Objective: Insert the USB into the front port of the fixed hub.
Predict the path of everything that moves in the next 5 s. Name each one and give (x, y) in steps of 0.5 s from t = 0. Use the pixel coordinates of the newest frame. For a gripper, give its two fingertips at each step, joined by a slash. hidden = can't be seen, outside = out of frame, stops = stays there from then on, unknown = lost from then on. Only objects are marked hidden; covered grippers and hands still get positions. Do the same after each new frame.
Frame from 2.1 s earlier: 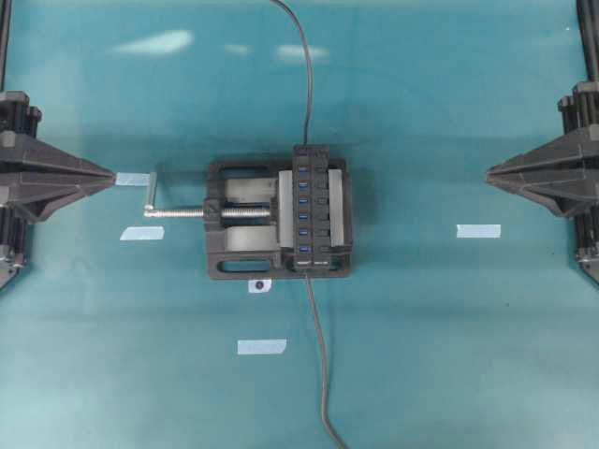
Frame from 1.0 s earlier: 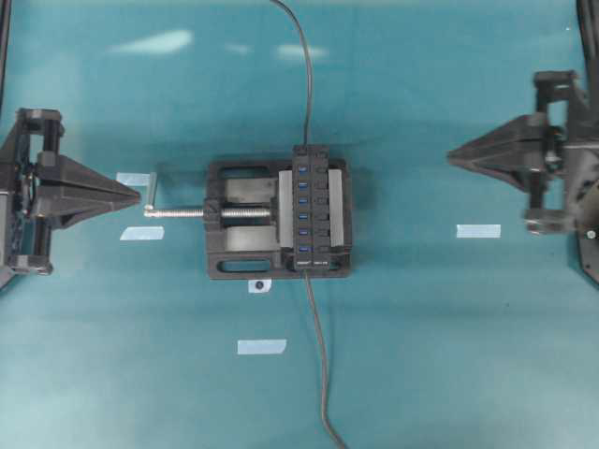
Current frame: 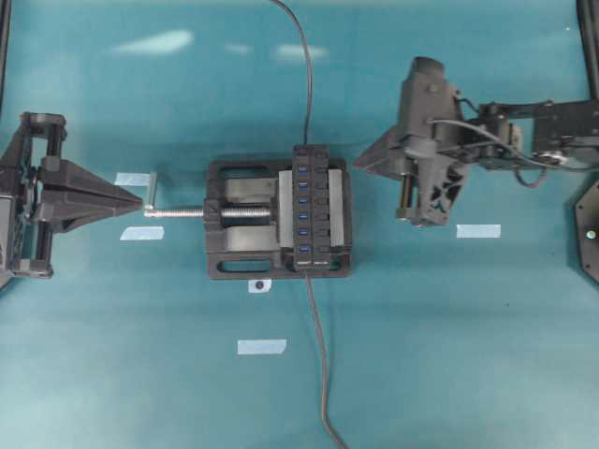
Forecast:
robot's left gripper: (124, 188)/(124, 191) (120, 188)/(120, 191) (105, 187)/(104, 190) (103, 187)/(103, 190) (103, 188)/(103, 190) (103, 187)/(103, 190) (101, 186)/(100, 189) (100, 186)/(100, 189) (101, 187)/(100, 189) (98, 186)/(98, 188) (96, 185)/(96, 188)
robot's right gripper: (358, 159)/(358, 159) (330, 163)/(330, 163) (322, 146)/(322, 146) (315, 145)/(316, 141) (309, 167)/(317, 123) (296, 164)/(303, 120) (295, 161)/(300, 123) (296, 151)/(299, 130) (299, 154)/(302, 133) (301, 153)/(303, 136) (298, 149)/(299, 141)

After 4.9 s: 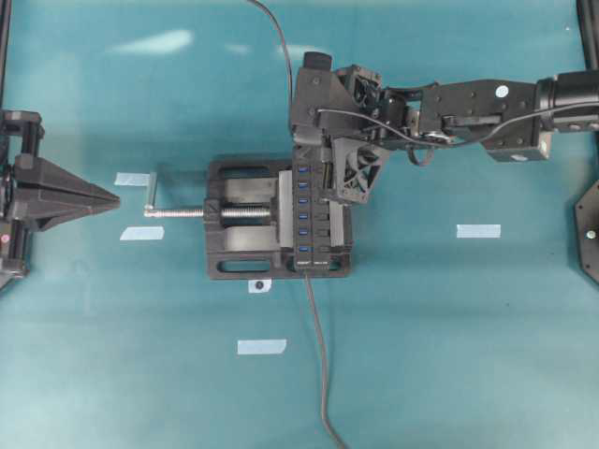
black USB plug with cable: (301, 151) (300, 150) (301, 168) (301, 186) (300, 208) (299, 230) (299, 237) (299, 240) (300, 242) stops
robot's right gripper: (298, 149)/(299, 141) (297, 146)/(298, 139) (302, 164)/(302, 156) (305, 183)/(306, 175) (301, 206)/(302, 198) (297, 228)/(298, 221) (299, 232)/(299, 225) (300, 235)/(301, 228) (299, 237)/(299, 229) stops

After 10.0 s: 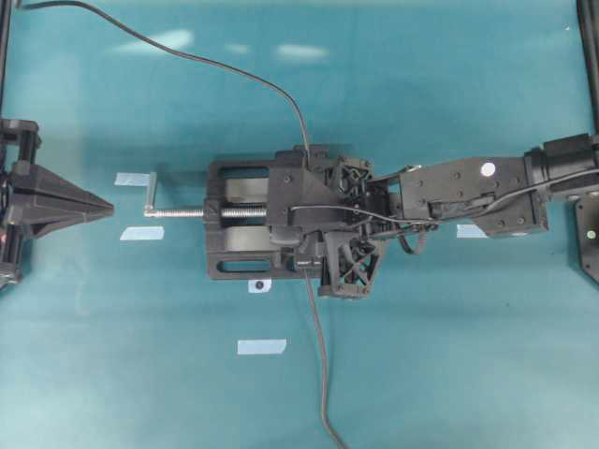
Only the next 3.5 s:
robot's right gripper: (302, 243)/(303, 236) (304, 246)/(304, 239) (304, 247)/(304, 239) (303, 246)/(303, 239) (299, 251)/(300, 233) (298, 259)/(300, 219) (299, 257)/(302, 216) (308, 261)/(309, 220)

